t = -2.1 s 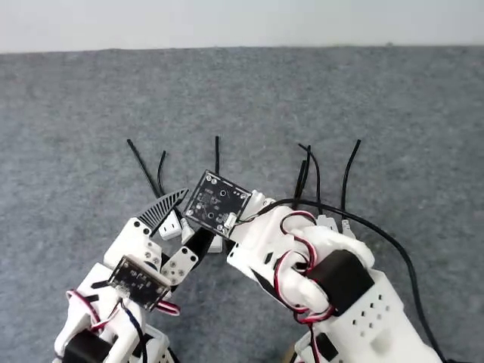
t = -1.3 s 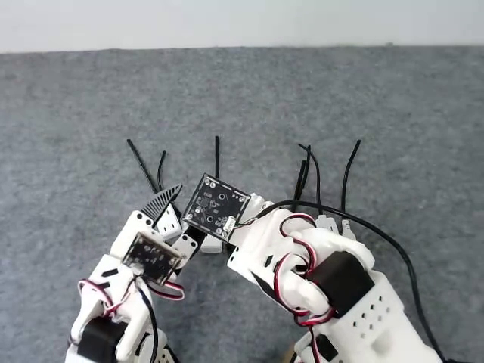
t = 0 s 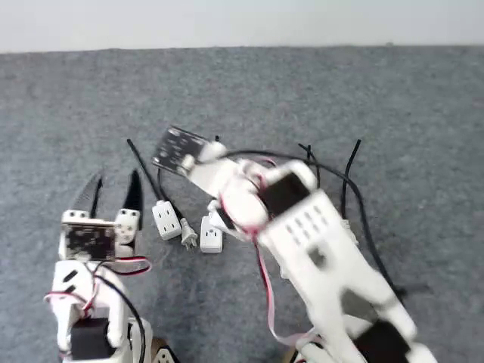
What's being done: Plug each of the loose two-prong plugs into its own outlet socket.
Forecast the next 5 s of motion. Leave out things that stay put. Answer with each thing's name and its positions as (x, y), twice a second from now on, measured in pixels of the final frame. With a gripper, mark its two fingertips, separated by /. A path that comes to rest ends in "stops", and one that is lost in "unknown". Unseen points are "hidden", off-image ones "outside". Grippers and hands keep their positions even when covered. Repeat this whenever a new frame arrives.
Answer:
white two-prong plug with black cord: (217, 206) (211, 229) (211, 230) (211, 227) (212, 226) (213, 230) (214, 236) (214, 234) (214, 230) stops
left gripper: (101, 173)/(135, 169) (82, 193)/(115, 188) (80, 196)/(111, 191) stops
right gripper: (214, 209)/(226, 203) (208, 223)/(222, 227) (207, 223)/(221, 229) (207, 220)/(221, 226) (208, 218)/(221, 225) (208, 222)/(222, 228) (209, 228)/(222, 234) (208, 226)/(222, 232) (208, 222)/(221, 228) stops

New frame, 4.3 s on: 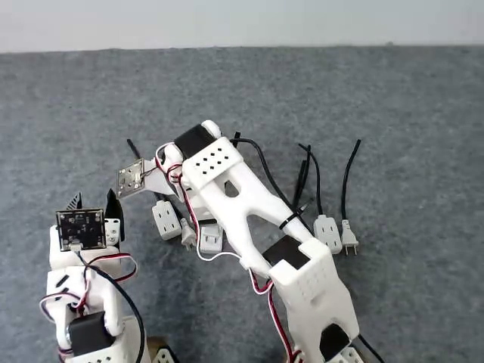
white outlet socket with black cord: (212, 234) (211, 233) (211, 233) (211, 233) (210, 233) (210, 233) (209, 234) (209, 235) (209, 235) (217, 226) (231, 211)
left gripper: (80, 192)/(110, 188) (80, 192)/(110, 188) (80, 192)/(110, 188) (80, 192)/(110, 188) (76, 194)/(106, 189) (72, 195)/(102, 189) (69, 197)/(98, 190) stops
right gripper: (207, 221)/(221, 227) (207, 221)/(221, 227) (207, 221)/(220, 227) (206, 221)/(220, 227) (205, 222)/(218, 228) (203, 224)/(217, 228) (202, 225)/(216, 229) (203, 227)/(216, 231) (203, 228)/(217, 230) (215, 221)/(228, 220) (235, 209)/(245, 203)

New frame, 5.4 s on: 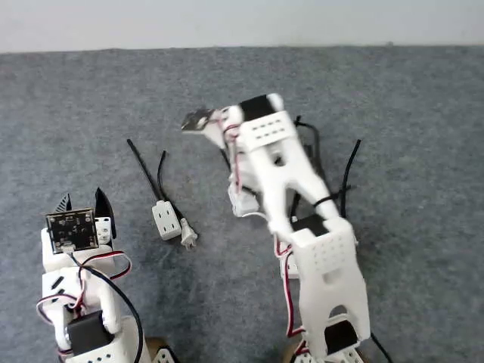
white outlet socket with black cord: (241, 199) (247, 195) (253, 192) (255, 190) (255, 187) (255, 185) (247, 178) hidden hidden (198, 137) (198, 137)
white two-prong plug with black cord: (251, 196) (258, 192) (266, 189) hidden hidden hidden hidden hidden hidden hidden (216, 139)
left gripper: (69, 193)/(98, 187) (69, 193)/(98, 187) (69, 193)/(98, 187) (70, 193)/(99, 187) (72, 193)/(101, 187) (74, 193)/(103, 188) (74, 193)/(104, 188) (74, 193)/(104, 188) (74, 193)/(104, 188) (75, 192)/(104, 188) (107, 194)/(138, 191)
right gripper: (250, 200)/(259, 190) (260, 198)/(266, 186) (269, 196)/(272, 182) (271, 195)/(274, 180) (270, 195)/(273, 180) (269, 195)/(272, 181) (260, 188)/(264, 173) (230, 159)/(234, 145) (217, 148)/(220, 134) (220, 153)/(228, 132) (232, 162)/(247, 141)

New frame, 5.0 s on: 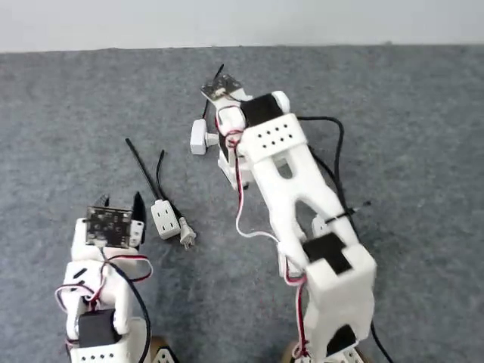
white outlet socket with black cord: (166, 219) (166, 219) (166, 219) (166, 219) (166, 219) hidden hidden hidden (149, 224) hidden hidden
white two-prong plug with black cord: (188, 234) (188, 234) (188, 234) (188, 234) (188, 234) (188, 234) (188, 234) (186, 234) (185, 234) (176, 233) (188, 229)
left gripper: (107, 194)/(138, 191) (131, 191)/(159, 197) (123, 181)/(152, 186) (126, 186)/(163, 187) (128, 195)/(172, 194) (149, 204)/(196, 206) (158, 212)/(207, 220) (158, 217)/(201, 227) (157, 220)/(196, 231) (159, 223)/(189, 232) (178, 223)/(202, 231)
right gripper: (232, 162)/(247, 141) (238, 171)/(255, 151) (238, 171)/(255, 151) (240, 169)/(257, 150) (241, 168)/(258, 148) (241, 168)/(258, 148) (242, 169)/(258, 149) (245, 167)/(261, 148) stops

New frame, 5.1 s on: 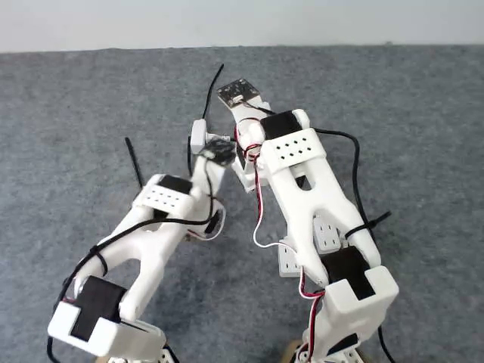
white two-prong plug with black cord: (197, 227) (209, 227) (209, 227) (209, 227) (209, 227) (209, 227) (209, 227) (209, 227) (208, 230) (208, 232) (205, 212)
left gripper: (187, 222)/(211, 231) (197, 222)/(231, 239) (92, 203)/(136, 199) (70, 228)/(110, 216) (80, 225)/(119, 218) (82, 225)/(121, 218) (84, 225)/(123, 219) (85, 227)/(124, 220) (85, 227)/(124, 220) (85, 227)/(124, 220) (92, 213)/(133, 209)
right gripper: (247, 165)/(264, 146) (261, 160)/(280, 143) (214, 173)/(238, 160) (188, 213)/(214, 204) (197, 215)/(223, 206) (197, 218)/(223, 209) (197, 222)/(223, 213) (197, 231)/(222, 222) (198, 234)/(219, 225) (200, 237)/(218, 228) (197, 218)/(214, 208)

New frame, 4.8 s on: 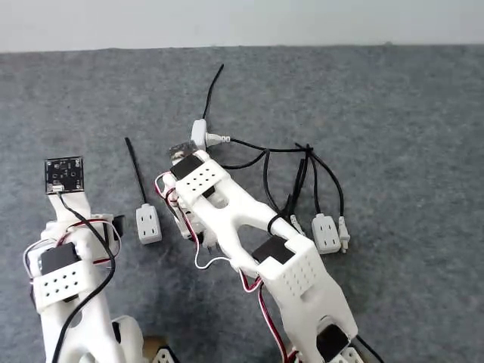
white two-prong plug with black cord: (208, 233) (200, 182) (192, 131) (203, 102) (242, 106) (251, 125) (246, 145) (221, 170) (203, 201) (201, 213) (202, 213)
left gripper: (85, 227)/(124, 220) (103, 192)/(148, 192) (121, 156)/(171, 164) (142, 142)/(198, 161) (167, 158)/(228, 195) (181, 167)/(242, 208) (196, 181)/(252, 225) (213, 213)/(265, 265) (222, 238)/(272, 296) (231, 251)/(281, 314) (232, 246)/(282, 307)
right gripper: (200, 238)/(217, 230) (191, 188)/(210, 176) (181, 138)/(203, 123) (189, 109)/(212, 91) (222, 111)/(246, 91) (230, 129)/(254, 109) (226, 150)/(249, 129) (203, 177)/(223, 154) (188, 209)/(205, 185) (188, 220)/(203, 196) (188, 220)/(203, 196)

